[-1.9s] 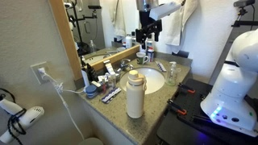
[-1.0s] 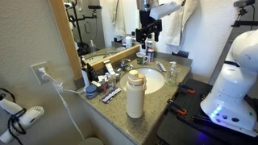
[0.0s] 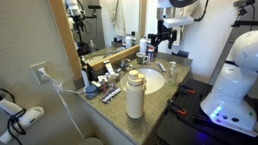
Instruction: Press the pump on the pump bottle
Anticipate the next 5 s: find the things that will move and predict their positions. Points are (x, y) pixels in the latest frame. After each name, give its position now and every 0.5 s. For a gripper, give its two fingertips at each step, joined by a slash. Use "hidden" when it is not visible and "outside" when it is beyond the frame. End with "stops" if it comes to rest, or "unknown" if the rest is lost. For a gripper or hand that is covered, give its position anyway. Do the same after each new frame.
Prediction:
gripper: (168, 49)/(156, 52) (175, 49)/(162, 50) (176, 47)/(163, 48) (178, 49)/(164, 49) (176, 52)/(164, 52) (171, 56)/(167, 56) (170, 58)/(170, 58) stops

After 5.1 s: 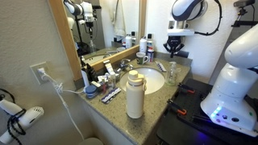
gripper: (171, 57)/(171, 57) (172, 57)/(172, 57) (174, 60)/(174, 60) (174, 62)/(174, 62) stops

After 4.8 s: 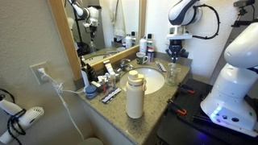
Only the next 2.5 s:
gripper: (174, 63)/(174, 63) (174, 62)/(174, 62) (174, 61)/(174, 61) (173, 59)/(173, 59) (172, 55)/(171, 55) (174, 51)/(171, 52)

